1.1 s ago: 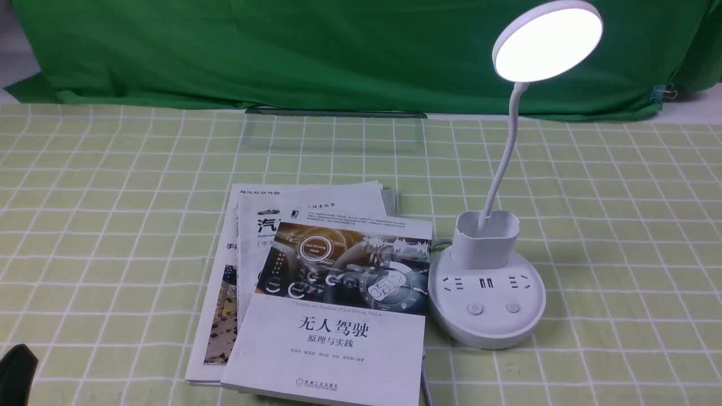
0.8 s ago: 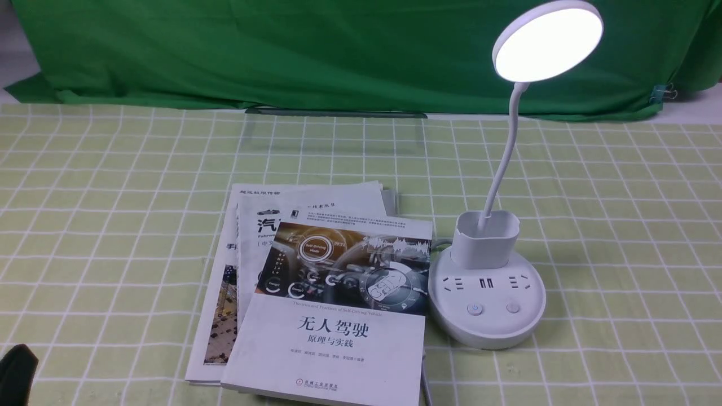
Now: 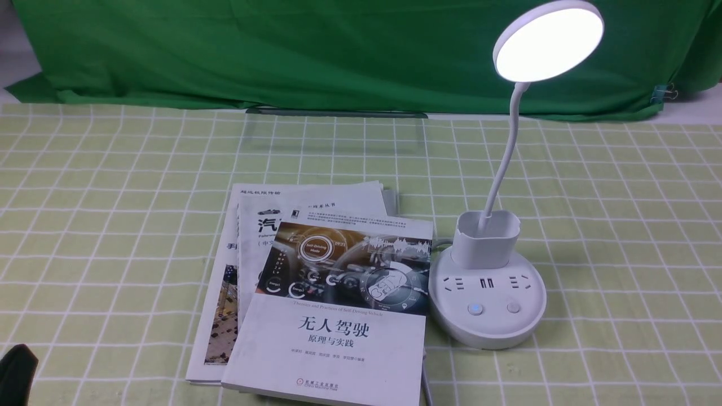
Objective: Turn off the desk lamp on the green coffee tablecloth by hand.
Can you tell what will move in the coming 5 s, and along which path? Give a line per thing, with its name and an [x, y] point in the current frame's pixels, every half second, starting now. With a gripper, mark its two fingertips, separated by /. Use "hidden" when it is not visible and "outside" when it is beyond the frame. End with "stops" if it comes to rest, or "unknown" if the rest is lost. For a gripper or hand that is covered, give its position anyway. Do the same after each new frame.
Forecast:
robot's right gripper: outside outside outside [567, 284]/[571, 283] [498, 274]/[501, 272] [500, 299]/[503, 297] [503, 273]/[507, 272] [499, 288]/[503, 286] [510, 263]/[513, 262] [501, 283]/[504, 282] [560, 265]/[564, 264]

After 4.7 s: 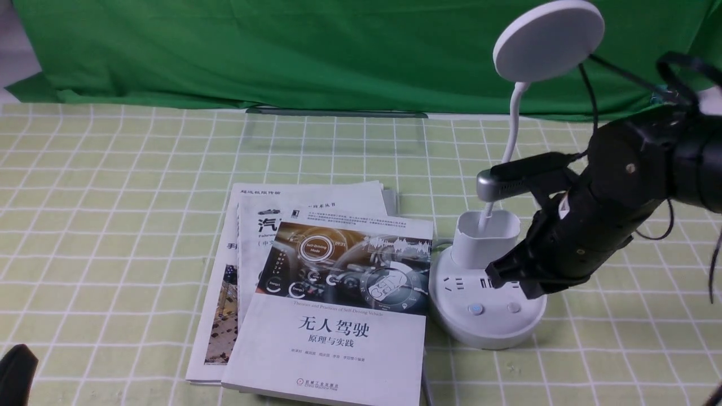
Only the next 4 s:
robot's right gripper: [515, 271]/[519, 269] [621, 292]/[628, 290] outside outside outside outside outside stops

